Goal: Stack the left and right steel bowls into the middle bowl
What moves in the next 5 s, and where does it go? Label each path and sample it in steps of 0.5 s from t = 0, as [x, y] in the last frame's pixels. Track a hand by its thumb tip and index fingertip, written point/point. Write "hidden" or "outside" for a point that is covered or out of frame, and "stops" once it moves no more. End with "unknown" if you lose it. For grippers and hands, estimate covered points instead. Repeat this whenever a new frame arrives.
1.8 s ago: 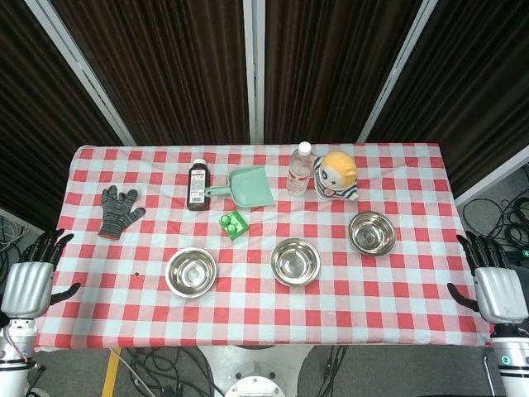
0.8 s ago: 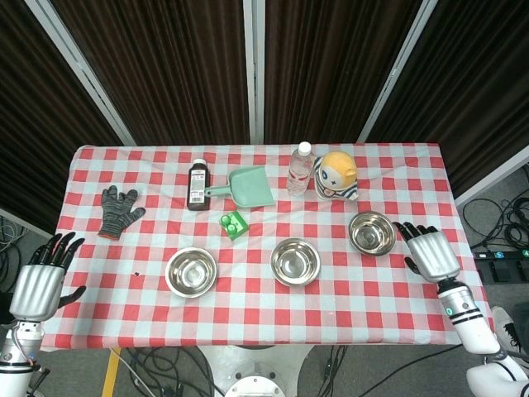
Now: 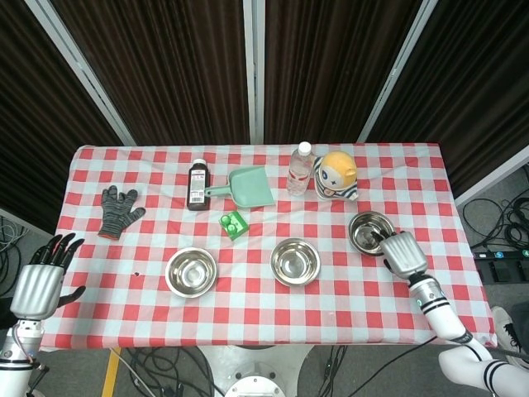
steel bowl: [372, 233] [369, 232] [369, 229] [369, 231] [368, 232] [363, 228] [320, 240] [306, 248] [297, 253] [295, 255] [294, 258]
left hand: [85, 287]/[83, 240] [88, 285]/[87, 239] [88, 286]/[88, 240] [89, 287]/[89, 240] [90, 287]/[90, 241] [88, 284]/[87, 237] [62, 272]/[44, 225] [57, 273]/[43, 228] [52, 272]/[42, 229] [56, 270]/[49, 229] [80, 275]/[77, 233]
right hand: [384, 260]/[372, 232] [376, 255]/[368, 229] [370, 251]/[363, 232] [366, 250]/[357, 233] [362, 248]/[353, 233] [357, 246]/[349, 230] [317, 258]/[309, 241] [305, 265]/[301, 247] [303, 264]/[298, 246] [332, 255]/[320, 234] [394, 256]/[384, 218]

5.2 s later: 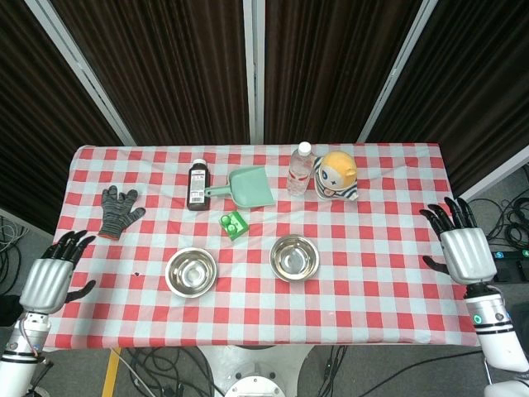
steel bowl: [191, 272] [191, 272] [191, 272] [191, 272] [191, 272] [191, 272] [191, 272] [192, 271] [186, 270] [188, 265] [210, 258]
left hand: [94, 281]/[94, 237] [126, 298]/[134, 253] [160, 313]/[176, 277] [171, 310]/[188, 284] [174, 305]/[190, 281] [180, 297]/[192, 277] [181, 295]/[193, 276] [181, 294]/[192, 277] [180, 294]/[190, 278] [182, 290]/[192, 275] [204, 285]/[215, 268]
right hand: [423, 257]/[420, 211] [429, 275]/[430, 222] [435, 269]/[436, 216] [435, 268]/[436, 215] [440, 266]/[443, 214] [441, 265]/[445, 215] [441, 266]/[443, 216] [440, 265]/[442, 215] [441, 265]/[443, 215] [441, 265]/[443, 215] [455, 252]/[464, 200]

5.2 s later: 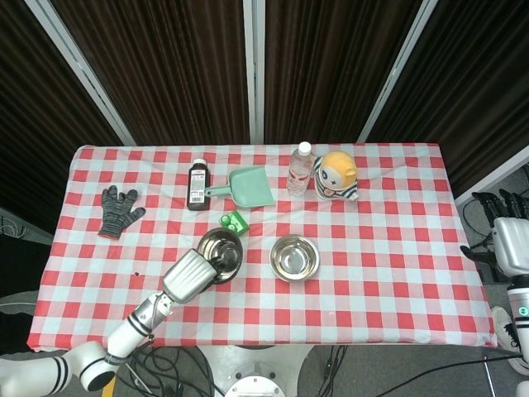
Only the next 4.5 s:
steel bowl: [219, 256] [254, 263] [263, 263] [268, 257] [280, 256] [288, 254] [293, 255] stops
left hand: [213, 283]/[224, 265] [245, 288]/[257, 273] [255, 287]/[266, 273] [261, 280]/[271, 267] [271, 279]/[283, 267] [280, 277]/[291, 266] [285, 277]/[295, 266] [284, 276]/[296, 263] [225, 259]/[237, 235] [129, 232]/[136, 194]
right hand: [460, 246]/[472, 194] [476, 240]/[494, 184] [481, 233]/[502, 176] [484, 229]/[507, 170] [490, 223]/[518, 162] [492, 222]/[519, 161] [492, 220]/[520, 160] [492, 219]/[521, 158] [475, 227]/[498, 169] [446, 242]/[460, 189]

